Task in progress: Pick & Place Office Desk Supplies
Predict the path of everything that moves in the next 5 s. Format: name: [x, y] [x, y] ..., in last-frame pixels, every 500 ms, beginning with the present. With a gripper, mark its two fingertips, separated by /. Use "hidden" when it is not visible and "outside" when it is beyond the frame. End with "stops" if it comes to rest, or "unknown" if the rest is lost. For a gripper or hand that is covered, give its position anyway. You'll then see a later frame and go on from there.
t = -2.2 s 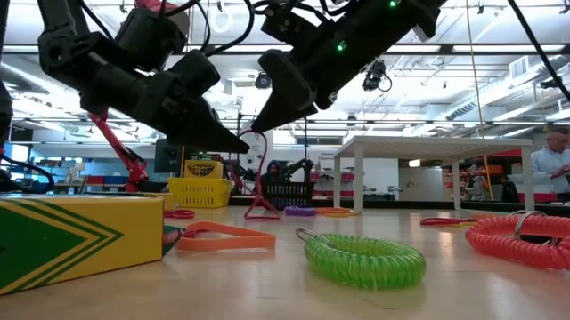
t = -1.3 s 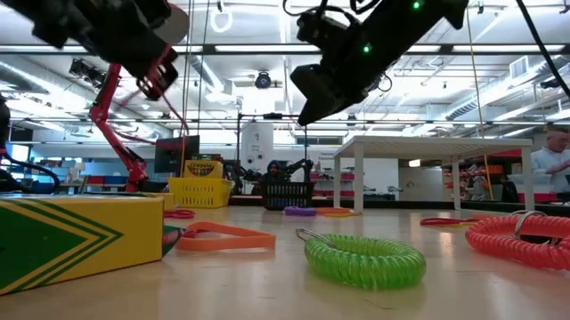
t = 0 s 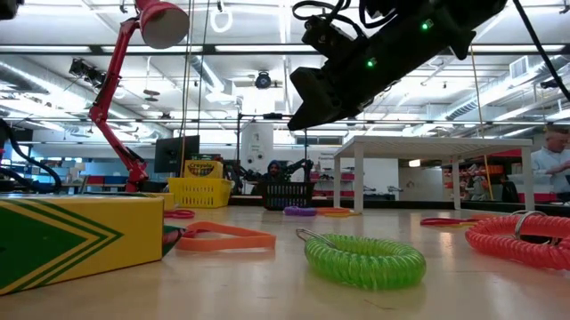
robot's left gripper: outside outside outside outside outside outside outside [58, 60]/[39, 49] [172, 22]/[171, 21] [203, 55]/[203, 55] [205, 58]/[204, 55]
robot's right gripper: [290, 126]/[290, 126] [282, 120]/[283, 120] [282, 120]/[282, 120] [282, 120]/[282, 120] [282, 120]/[282, 120] [282, 120]/[282, 120] [278, 119]/[279, 119] [268, 99]/[269, 99] [274, 61]/[274, 61] [331, 117]/[332, 118] outside/[529, 199]

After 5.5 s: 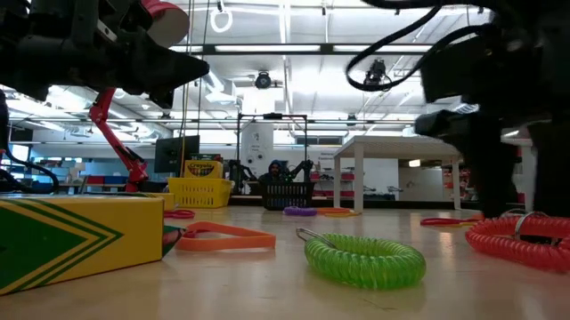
black coil keychain: [540, 236] [486, 216] [338, 212] [300, 214] [300, 214] [300, 214] [300, 214] [300, 214] [299, 214] [295, 214] [291, 186]
robot's left gripper: [209, 67]/[208, 66] [208, 80]/[207, 78] [210, 83]/[209, 81] stops
robot's right gripper: [544, 234]/[493, 224] [496, 231]/[493, 231] [324, 117]/[324, 117] [282, 107]/[282, 107] [289, 158]/[289, 158] [307, 132]/[307, 132] [316, 163]/[316, 163] [303, 172]/[314, 175] [304, 210]/[314, 209] [306, 222]/[312, 218] [303, 216]/[304, 215]

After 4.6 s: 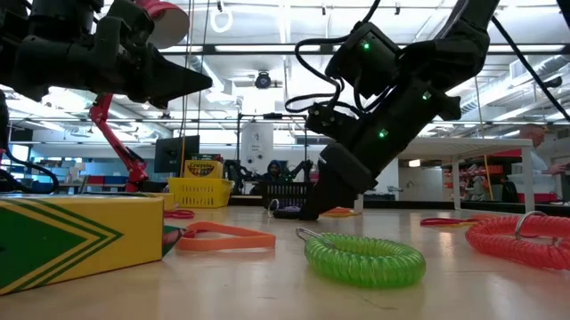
black coil keychain: [294, 214] [290, 176] [286, 136] [283, 178] hidden hidden hidden hidden hidden hidden hidden
robot's left gripper: [212, 81]/[212, 81] [212, 83]/[212, 83] [212, 87]/[212, 86] [211, 92]/[211, 92] [211, 95]/[211, 94] [214, 96]/[214, 95] [231, 108]/[231, 108] [167, 168]/[163, 169] [164, 186]/[151, 185] [144, 189]/[129, 188] [134, 218]/[118, 223]
robot's right gripper: [305, 223]/[310, 218] [306, 208]/[307, 207] [292, 140]/[294, 140] [297, 171]/[300, 170] [295, 147]/[299, 146] [315, 115]/[316, 115] [358, 117]/[358, 117] [361, 112]/[361, 112] stops

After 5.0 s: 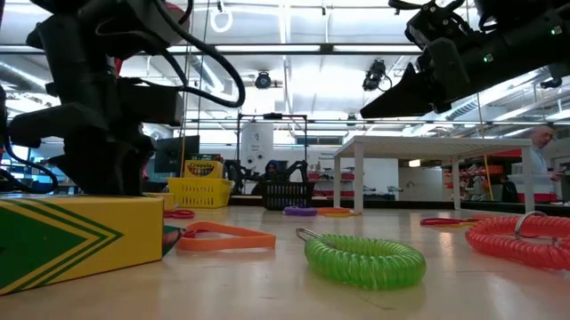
red rubber band: [176, 214] [176, 214] [176, 214] [186, 208] [197, 195] hidden hidden hidden hidden hidden hidden
robot's left gripper: [134, 218]/[118, 223] [158, 185]/[157, 185] [173, 194]/[164, 200] [180, 216]/[175, 219] [208, 170]/[208, 170] [150, 82]/[150, 82] outside outside outside outside [120, 90]/[120, 89]
robot's right gripper: [361, 113]/[361, 114] [361, 120]/[362, 120] [359, 129]/[359, 129] stops

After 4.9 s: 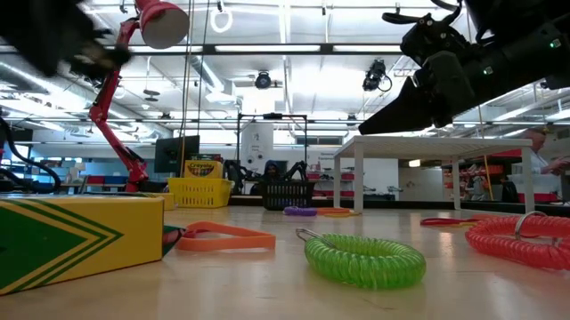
Crayola crayon box: [144, 202] [144, 202] [144, 202] [144, 202] [143, 202] [136, 202] [130, 203] [129, 203] [128, 202] [154, 188] [205, 163]
robot's left gripper: [53, 71]/[52, 71] [173, 162]/[171, 161] [139, 181]/[146, 186] [130, 184]/[142, 191] [124, 195]/[136, 200] [120, 192]/[130, 196] [115, 190]/[126, 192] [105, 195]/[117, 202] [104, 201]/[116, 208] [123, 186]/[132, 194] [216, 133]/[231, 135]
robot's right gripper: [359, 130]/[359, 130] [360, 131]/[360, 131] [360, 131]/[360, 131] [360, 131]/[360, 131] [360, 131]/[360, 132] [360, 131]/[360, 131] [360, 131]/[360, 131] [360, 131]/[360, 131] [360, 131]/[360, 131] [358, 127]/[358, 128] [310, 77]/[312, 80]

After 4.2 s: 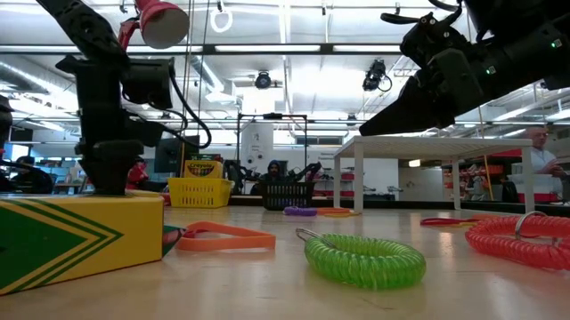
Crayola crayon box: [127, 201] [178, 176] [229, 152] [261, 136] [264, 133] [262, 131] [258, 128] [282, 115] [291, 151] [294, 178] [294, 178]
robot's left gripper: [106, 201]/[115, 207] [178, 153]/[191, 155] [231, 141]/[249, 150] [248, 141]/[269, 148] [249, 138]/[271, 144] [246, 133]/[269, 143] [236, 134]/[253, 148] [237, 154]/[243, 171] [187, 165]/[176, 183] [193, 168]/[194, 177] [246, 105]/[245, 104]
robot's right gripper: [360, 131]/[360, 131] [337, 104]/[337, 105] [295, 65]/[303, 75] [263, 99]/[289, 120] [264, 109]/[277, 121] [261, 105]/[271, 115] [259, 102]/[268, 112] [257, 94]/[265, 104] [253, 110]/[260, 118] [311, 116]/[317, 119] [360, 160]/[360, 160]

